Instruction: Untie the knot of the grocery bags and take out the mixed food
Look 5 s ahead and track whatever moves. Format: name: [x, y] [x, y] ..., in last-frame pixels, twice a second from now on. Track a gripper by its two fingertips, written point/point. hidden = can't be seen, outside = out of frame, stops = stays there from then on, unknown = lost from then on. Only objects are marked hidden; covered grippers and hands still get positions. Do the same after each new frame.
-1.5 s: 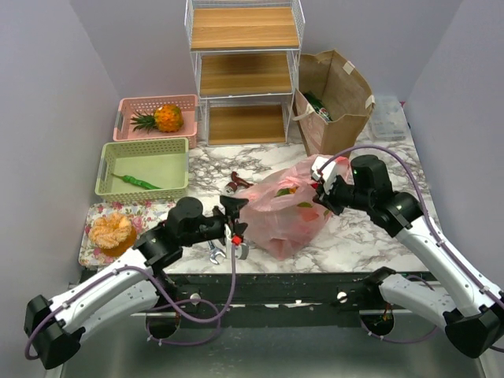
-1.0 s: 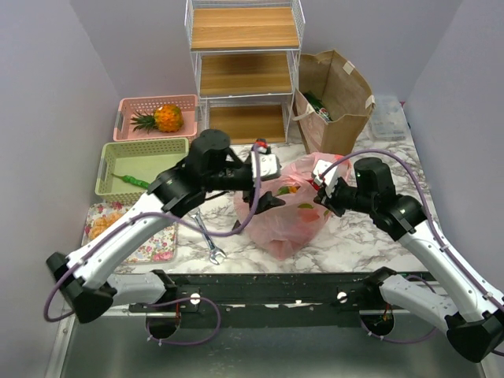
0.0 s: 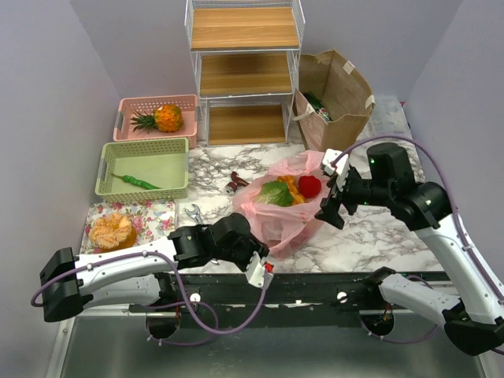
robot's left gripper: [267, 249]/[262, 259] [253, 204]/[252, 240] [284, 170]/[285, 205] [301, 149]/[301, 152] [290, 127]/[295, 131] [250, 123]/[262, 150] [274, 141]/[282, 154] [276, 167]/[276, 166] [279, 158]/[279, 158] [278, 161]/[278, 161] [240, 134]/[250, 146]
robot's right gripper: [315, 214]/[327, 185] [315, 170]/[337, 144] [335, 157]/[356, 135] [334, 160]/[337, 155] [334, 169]/[334, 168] [329, 167]/[329, 167] [327, 177]/[327, 176] [330, 178]/[331, 178] [312, 182]/[322, 152] [302, 195]/[305, 167] [307, 171]/[307, 170]

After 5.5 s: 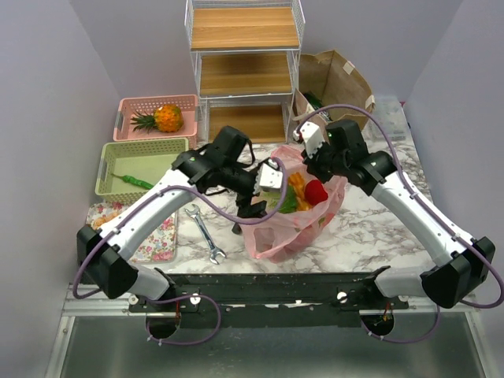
pink plastic bag: [292, 205] [311, 180] [291, 224] [292, 226] [292, 228] [292, 228] [286, 215] [286, 222] [284, 216] [283, 217] [286, 220]
green lettuce: [280, 199] hidden [277, 215] [278, 217] [278, 217] [280, 216] [280, 207] [282, 205] hidden [288, 203] [305, 200]
red tomato: [316, 192] hidden [324, 215] [326, 219] [326, 219] [326, 220] hidden [324, 216] [322, 214] [322, 214] hidden
braided bread: [298, 193] [320, 180] [302, 216] [302, 220] [302, 220] [303, 219] [306, 206] [304, 207] [302, 207] [300, 211] [295, 217]
robot's left gripper: [274, 190]/[269, 217] [279, 183]/[279, 184] [248, 248]/[248, 248] [263, 237]/[254, 255] [268, 192]/[267, 208] [263, 230]/[260, 240] [255, 216]/[251, 230] [289, 205]/[281, 226] [280, 191]/[271, 214] [282, 203]/[282, 204] [307, 205]/[306, 207]
robot's right gripper: [309, 169]/[309, 169] [348, 142]/[349, 142] [343, 206]/[343, 206] [337, 210]/[350, 188] [314, 202]/[322, 176] [315, 199]/[320, 184] [310, 166]/[311, 165] [310, 181]/[311, 180] stops

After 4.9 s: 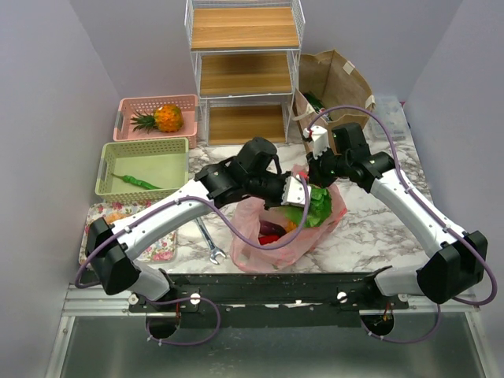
pink plastic bag: [287, 220] [282, 220] [282, 220] [282, 220] [282, 220] [283, 223] [282, 211] [271, 210] [264, 206] [264, 207] [266, 213]
green lettuce: [306, 207] [298, 169] [162, 135] [154, 160] [151, 165] stops
red bell pepper: [269, 242] hidden hidden hidden [265, 242] [265, 243] hidden [249, 220] [250, 217] [250, 217] hidden
purple eggplant: [269, 228] [264, 228] [264, 228] [264, 228] [264, 228] [265, 228] [265, 226] [248, 203] [253, 198] hidden [248, 199]
red tomato: hidden [320, 214] [320, 214] [320, 214] [320, 214] [320, 216] [319, 213] [301, 200] [306, 206] [306, 206] [303, 209]
braided bread: [295, 220] [299, 208] [299, 208] [299, 208] [300, 208] [299, 209] [302, 206] [274, 207] [283, 205] [282, 206] [280, 209]
robot's left gripper: [301, 203]/[301, 205] [295, 167]/[295, 170] [165, 129]/[166, 131] [153, 151]/[155, 166] [132, 102]/[154, 129] [229, 188]/[241, 215] [253, 185]/[254, 186] [246, 196]/[246, 197] [225, 151]/[238, 174] [274, 201]/[274, 202] [274, 240]/[269, 252]
robot's right gripper: [307, 180]/[307, 179] [306, 179]/[307, 179] [306, 179]/[306, 179] [306, 179]/[307, 179] [307, 180]/[307, 179] [309, 184]/[310, 184] [307, 174]/[307, 173] [313, 189]/[313, 188] [308, 192]/[309, 192] [308, 192]/[308, 191] [308, 197]/[308, 197]

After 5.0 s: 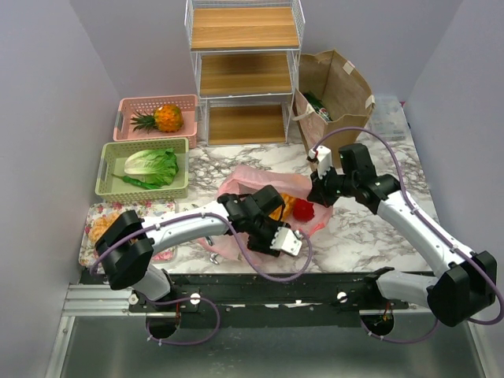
red bell pepper: hidden [250, 225] [251, 227] [250, 231] [253, 232] [275, 206] [225, 132] [174, 95] [159, 129] [168, 172] [170, 178]
robot's left gripper: [274, 240]/[269, 253] [271, 205]/[269, 223] [263, 205]/[258, 226] [258, 210]/[251, 236] [244, 224]/[239, 244] [266, 198]/[265, 217] [241, 142]/[248, 159] [152, 92]/[167, 97] [152, 157]/[161, 166] [153, 160]/[166, 176] [208, 141]/[215, 169]

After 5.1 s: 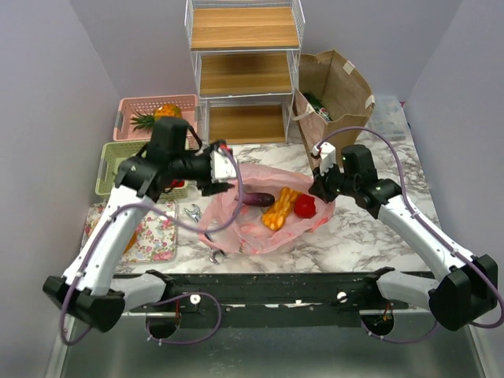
purple eggplant: [254, 198] hidden hidden [277, 187] [245, 166] [161, 159] [111, 154] hidden hidden [116, 172] [116, 172]
robot's left gripper: [233, 160]/[234, 183] [265, 196]/[261, 211] [263, 192]/[259, 205] [281, 183]/[278, 196] [277, 131]/[278, 144] [128, 116]/[140, 118] [108, 142]/[119, 143] [104, 156]/[130, 159] [198, 120]/[214, 145] [286, 199]/[287, 217] [306, 191]/[312, 215]
robot's right gripper: [310, 190]/[310, 189] [309, 188]/[309, 187] [309, 187]/[310, 187] [309, 187]/[310, 187] [309, 188]/[309, 188] [308, 188]/[309, 188] [308, 189]/[308, 189] [308, 189]/[308, 188] [310, 192]/[310, 191] [313, 186]/[314, 186] [321, 181]/[322, 181]

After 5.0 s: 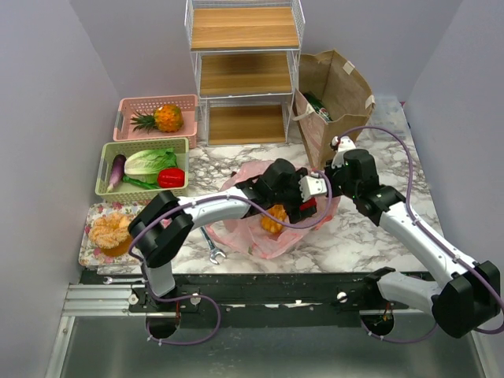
red tomato: [306, 204] [310, 204] [300, 209] [300, 192] [274, 167] [243, 147] [197, 131] [134, 144] [111, 169] [113, 174] [124, 183]
robot's left gripper: [305, 191]/[311, 215] [306, 189]/[313, 212] [294, 202]/[298, 221] [294, 184]/[300, 204] [268, 161]/[275, 175] [243, 151]/[249, 153] [187, 130]/[198, 122] [121, 153]/[132, 136] [97, 175]/[111, 159] [100, 183]/[120, 163] [147, 143]/[173, 139]

